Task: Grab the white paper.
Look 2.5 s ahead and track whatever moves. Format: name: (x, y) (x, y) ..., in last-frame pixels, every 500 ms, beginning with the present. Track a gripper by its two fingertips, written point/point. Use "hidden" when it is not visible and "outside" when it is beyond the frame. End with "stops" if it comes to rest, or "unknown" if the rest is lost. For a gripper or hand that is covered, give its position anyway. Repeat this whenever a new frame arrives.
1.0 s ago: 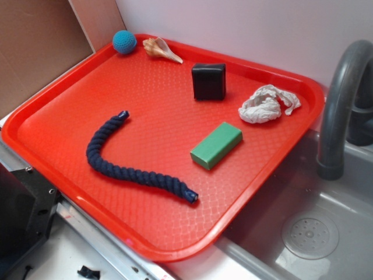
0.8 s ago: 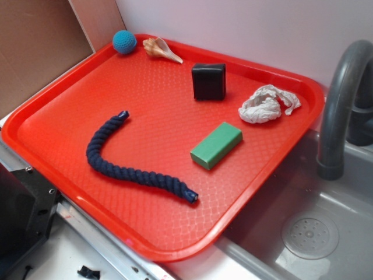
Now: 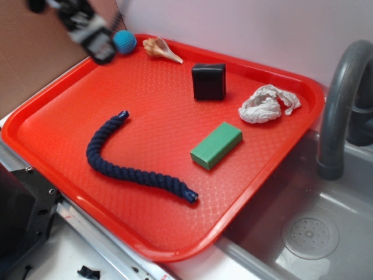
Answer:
crumpled white paper: (267, 104) (267, 104) (267, 104) (271, 105) (274, 106) (244, 104)
black robot gripper: (105, 61)/(44, 8) (204, 87)/(155, 39) (259, 112)/(220, 63) (273, 139)/(251, 90) (276, 137)/(265, 111) (249, 129)/(240, 111)

